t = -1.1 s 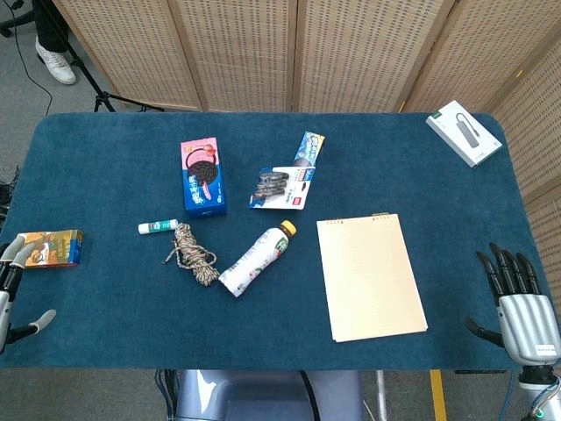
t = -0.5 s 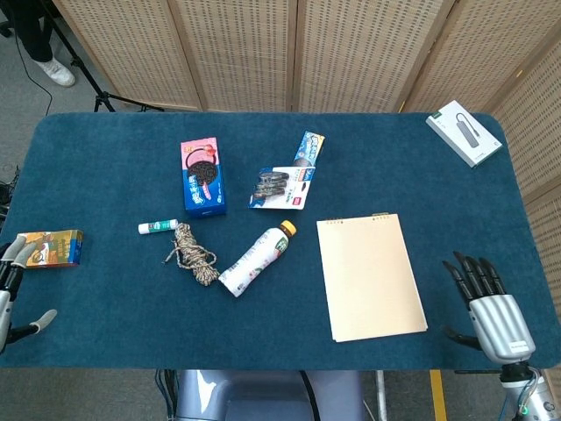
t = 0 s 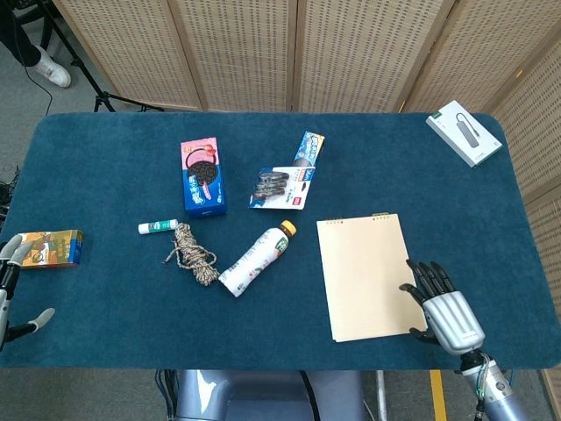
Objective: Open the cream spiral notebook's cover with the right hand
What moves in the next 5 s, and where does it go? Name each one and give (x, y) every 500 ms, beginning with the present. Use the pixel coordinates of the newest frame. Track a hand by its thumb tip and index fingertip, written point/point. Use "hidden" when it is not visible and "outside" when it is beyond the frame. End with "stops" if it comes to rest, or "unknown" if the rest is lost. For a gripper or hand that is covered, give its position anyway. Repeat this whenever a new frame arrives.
cream spiral notebook: (369, 277) (369, 277) (369, 277) (369, 277) (367, 274) (363, 268) (361, 265) (360, 263) (360, 263) (360, 264) (360, 277)
left robot hand: (53, 310)/(32, 243) (55, 310)/(35, 243) stops
right robot hand: (410, 330)/(400, 288) (404, 335)/(394, 304) (402, 341)/(387, 309) (402, 342)/(384, 308) (395, 335)/(383, 308) (388, 325)/(382, 307) (386, 319)/(382, 300) (386, 316)/(380, 293) (384, 314)/(375, 287) (380, 308)/(370, 285) (380, 317)/(370, 301)

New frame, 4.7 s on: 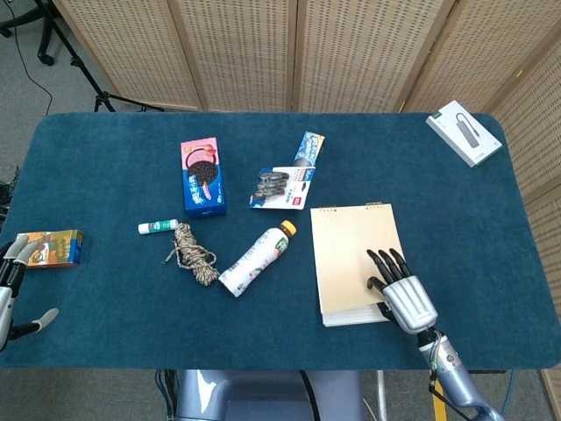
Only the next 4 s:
cream spiral notebook: (360, 264) (360, 285) (357, 307) (350, 328) (345, 338) (345, 324) (347, 293) (350, 280) (350, 281)
left robot hand: (57, 310)/(38, 243) (59, 310)/(40, 243) (60, 310)/(43, 243) (60, 310)/(43, 244) (59, 310)/(42, 243) (58, 309)/(39, 242) (55, 304)/(35, 236) stops
right robot hand: (378, 304)/(369, 288) (382, 325)/(371, 311) (382, 349)/(368, 336) (378, 371)/(361, 360) (370, 354)/(354, 345) (360, 274)/(349, 265) (358, 202)/(356, 176) (359, 191)/(365, 139) (362, 204)/(366, 142)

